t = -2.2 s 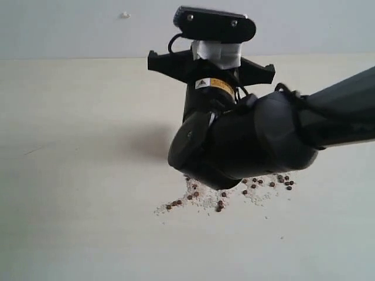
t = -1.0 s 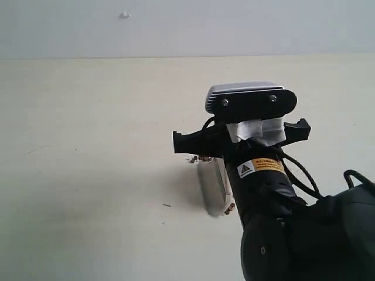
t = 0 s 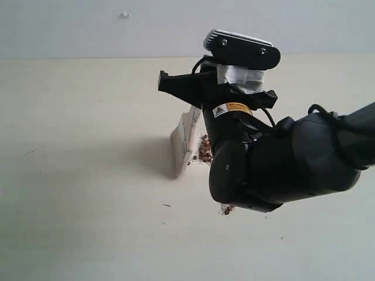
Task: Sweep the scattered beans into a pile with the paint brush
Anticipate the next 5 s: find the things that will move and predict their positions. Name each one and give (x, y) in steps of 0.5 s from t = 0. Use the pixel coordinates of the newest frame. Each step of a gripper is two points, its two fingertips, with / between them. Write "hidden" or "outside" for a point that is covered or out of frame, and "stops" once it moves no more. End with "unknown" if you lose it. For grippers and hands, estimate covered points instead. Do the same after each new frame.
white paint brush: (190, 129) (223, 111) (280, 115) (332, 147) (301, 154) (266, 146) (266, 139) (302, 107) (265, 119) (252, 118) (258, 74)
brown beans and white grains: (239, 171) (242, 171) (244, 172) (244, 172) (240, 172) (234, 172) (231, 172) stops
black robot gripper: (206, 67)/(218, 69) (237, 44)/(249, 45) (292, 46)/(305, 46) (337, 80)/(349, 80) (304, 92)/(315, 92) (278, 84)/(290, 86) (280, 75)/(292, 77) (317, 34)/(330, 36) (268, 57)/(279, 58) (255, 57)/(266, 58) (260, 17)/(271, 18)

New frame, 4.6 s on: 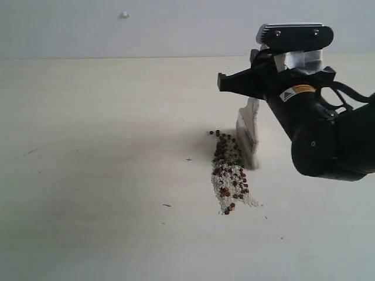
white paint brush: (251, 117) (260, 63) (228, 73) (227, 84) (231, 95) (232, 99) (229, 99) (227, 98) (230, 98) (231, 117) (231, 135)
black robot gripper: (254, 56)/(265, 57) (262, 7)/(272, 8) (216, 21)/(219, 14) (213, 33)/(216, 27) (213, 43)/(215, 38) (211, 47)/(213, 41) (206, 46)/(209, 40) (204, 44)/(207, 37) (210, 33)/(214, 25) (211, 57)/(214, 49) (211, 81)/(213, 72)

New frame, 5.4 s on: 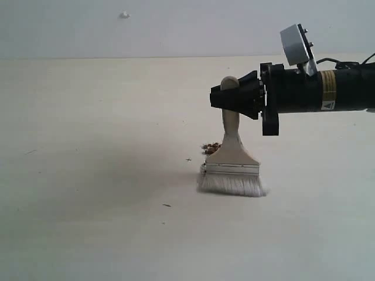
white paint brush: (231, 150) (249, 128) (266, 105) (301, 108) (331, 118) (315, 116) (286, 129) (267, 130) (271, 112) (229, 109) (223, 139)
black robot gripper: (211, 101)/(213, 91) (244, 68)/(251, 60) (276, 36)/(289, 29) (327, 37)/(342, 35) (364, 48)/(373, 50) (337, 45)/(351, 48) (301, 61)/(315, 64) (289, 67)/(304, 71) (296, 49)/(311, 53) (264, 43)/(279, 48) (251, 78)/(265, 83)

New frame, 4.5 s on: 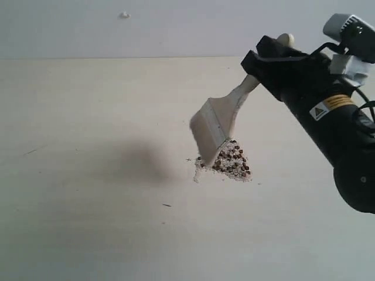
white paint brush: (229, 109) (223, 139) (226, 132) (245, 107) (265, 82) (310, 105) (309, 127) (295, 146) (289, 155) (288, 158) (288, 159)
black robot gripper: (264, 43)/(279, 48) (251, 78)/(265, 83) (254, 71)/(269, 76) (267, 39)/(282, 41) (280, 6)/(295, 7) (288, 32)/(295, 22) (283, 60)/(288, 49) (275, 85)/(280, 76) outside outside outside

